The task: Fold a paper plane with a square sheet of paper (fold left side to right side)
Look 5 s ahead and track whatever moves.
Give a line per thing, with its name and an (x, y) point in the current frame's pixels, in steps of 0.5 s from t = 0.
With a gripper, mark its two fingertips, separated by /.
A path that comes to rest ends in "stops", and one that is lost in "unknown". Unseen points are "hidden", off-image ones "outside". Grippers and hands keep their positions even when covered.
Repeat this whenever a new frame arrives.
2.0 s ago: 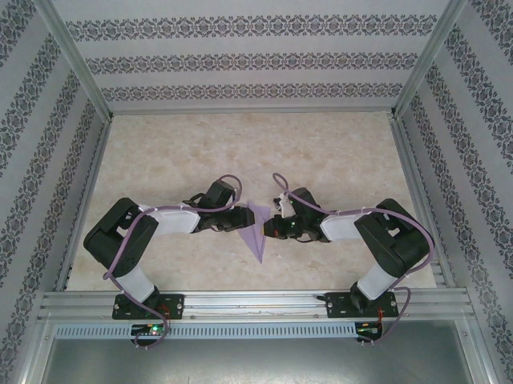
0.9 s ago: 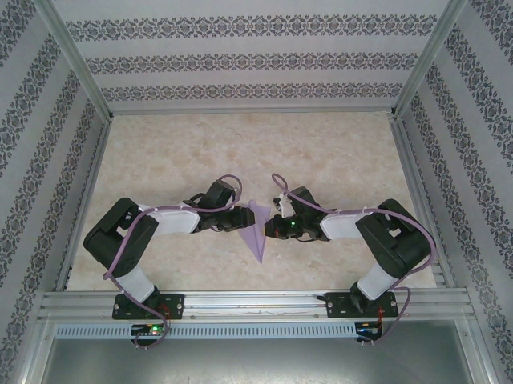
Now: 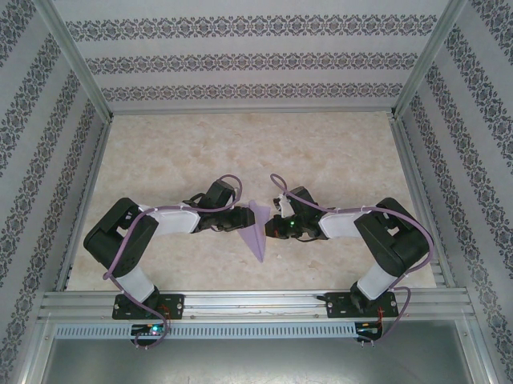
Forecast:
robot's left gripper: (243, 224)/(253, 221) (242, 221)/(253, 218) (253, 218)/(255, 217) (260, 222)/(261, 222) (256, 225)/(257, 224) stops
robot's right gripper: (265, 232)/(265, 232) (264, 233)/(264, 233) (264, 233)/(264, 233) (264, 233)/(264, 233) (264, 233)/(264, 233) (264, 232)/(265, 233) (268, 218)/(274, 218) (257, 243)/(257, 243) (255, 250)/(255, 250) stops

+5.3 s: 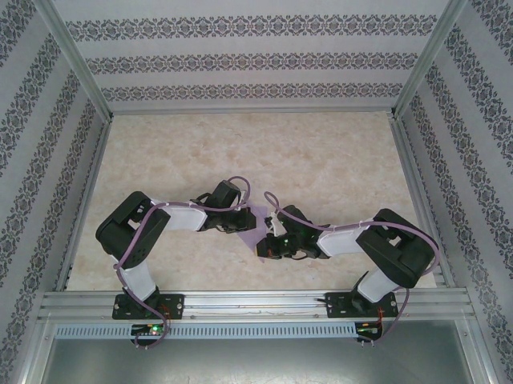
robot's left gripper: (254, 226)/(255, 226) (254, 226)/(255, 226) (254, 226)/(255, 226) (254, 226)/(255, 226) (254, 226)/(255, 226) (253, 225)/(256, 225) (249, 222)/(250, 222) (254, 226)/(255, 226) (255, 224)/(256, 224) (247, 213)/(248, 213) (237, 194)/(237, 193)
robot's right gripper: (256, 254)/(256, 254) (255, 256)/(255, 256) (260, 264)/(260, 264) (264, 246)/(264, 246) (258, 242)/(258, 242) (259, 245)/(259, 245) stops

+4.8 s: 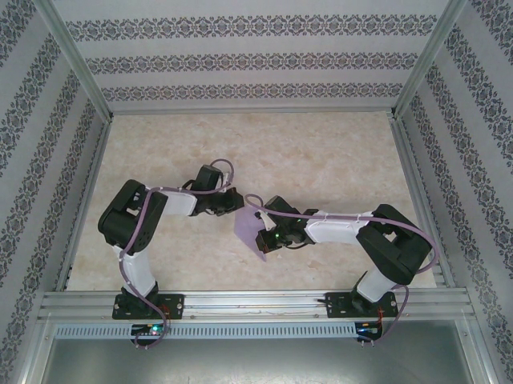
robot's left gripper: (243, 204)/(244, 204) (230, 188)/(231, 188) (255, 221)/(256, 220) stops
robot's right gripper: (260, 247)/(260, 247) (263, 247)/(263, 247) (267, 247)/(267, 247) (267, 248)/(267, 248) (264, 239)/(264, 239) (258, 238)/(258, 238) (257, 234)/(257, 234) (256, 236)/(256, 236) (256, 235)/(256, 235) (260, 241)/(260, 241) (261, 246)/(261, 246)

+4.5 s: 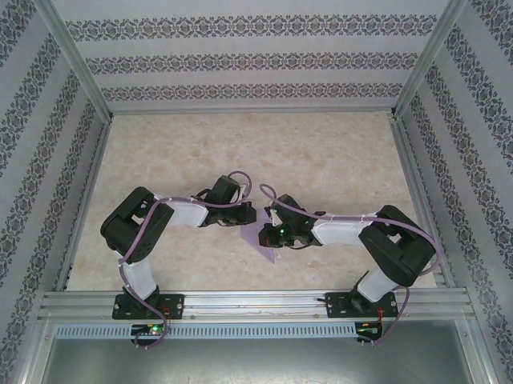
purple folded paper: (258, 230) (258, 230) (258, 230) (258, 230) (258, 230) (258, 230) (258, 230) (258, 230) (256, 230) (256, 230) (260, 219)
robot's left gripper: (255, 219)/(255, 219) (255, 218)/(255, 218) (255, 218)/(255, 218) (255, 218)/(255, 218) (255, 218)/(255, 218) (255, 218)/(256, 218) (255, 218)/(256, 218) (255, 218)/(255, 218) (253, 216)/(257, 216) (233, 200)/(240, 200) (218, 204)/(228, 204)
robot's right gripper: (260, 242)/(260, 242) (261, 246)/(261, 246) (266, 254)/(266, 254) (270, 258)/(270, 258) (275, 263)/(275, 263) (259, 236)/(259, 236) (255, 232)/(255, 232) (260, 242)/(260, 242) (269, 236)/(274, 237) (267, 231)/(274, 231) (262, 230)/(262, 230)

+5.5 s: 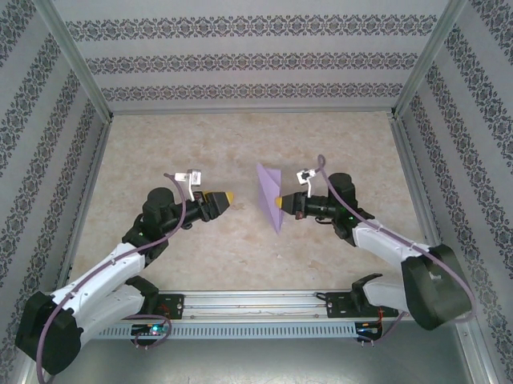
purple folded paper: (270, 194) (271, 179) (266, 186) (267, 186) (267, 185) (266, 184) (269, 186) (270, 192) (271, 199) (272, 207) (273, 215)
robot's left gripper: (224, 193)/(232, 195) (251, 181)/(255, 184) (264, 184)/(267, 187) (265, 185)/(266, 185) (263, 182)/(263, 182) (262, 182)/(262, 182) (266, 184)/(266, 184) (264, 186)/(266, 188) (219, 186)/(229, 191) (172, 200)/(187, 200) (173, 202)/(190, 202)
robot's right gripper: (275, 201)/(275, 201) (283, 189)/(283, 189) (277, 195)/(277, 195) (276, 195)/(276, 195) (280, 194)/(281, 191) (285, 208)/(290, 204) (272, 203)/(276, 199) (275, 198)/(275, 197) (278, 204)/(278, 204) (274, 212)/(274, 212) (266, 230)/(269, 227)

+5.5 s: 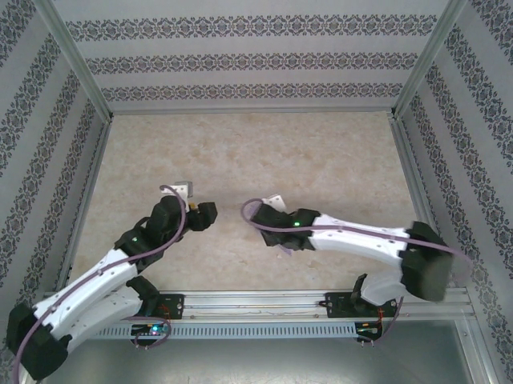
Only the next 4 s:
purple folded paper: (274, 223) (274, 223) (274, 223) (273, 223) (273, 228) (273, 233) stops
robot's left gripper: (194, 206)/(213, 205) (236, 216)/(251, 213) (259, 212)/(261, 211) (264, 209)/(264, 209) (268, 213)/(268, 213) (268, 216)/(268, 216) (267, 222)/(267, 222) (264, 221)/(267, 222) (242, 211)/(250, 214)
robot's right gripper: (270, 230)/(288, 222) (304, 225)/(329, 227) (308, 231)/(329, 236) (310, 230)/(325, 236) (298, 223)/(313, 228) (285, 223)/(294, 225) (278, 222)/(282, 221) (282, 221)/(282, 221) (284, 221)/(284, 221)

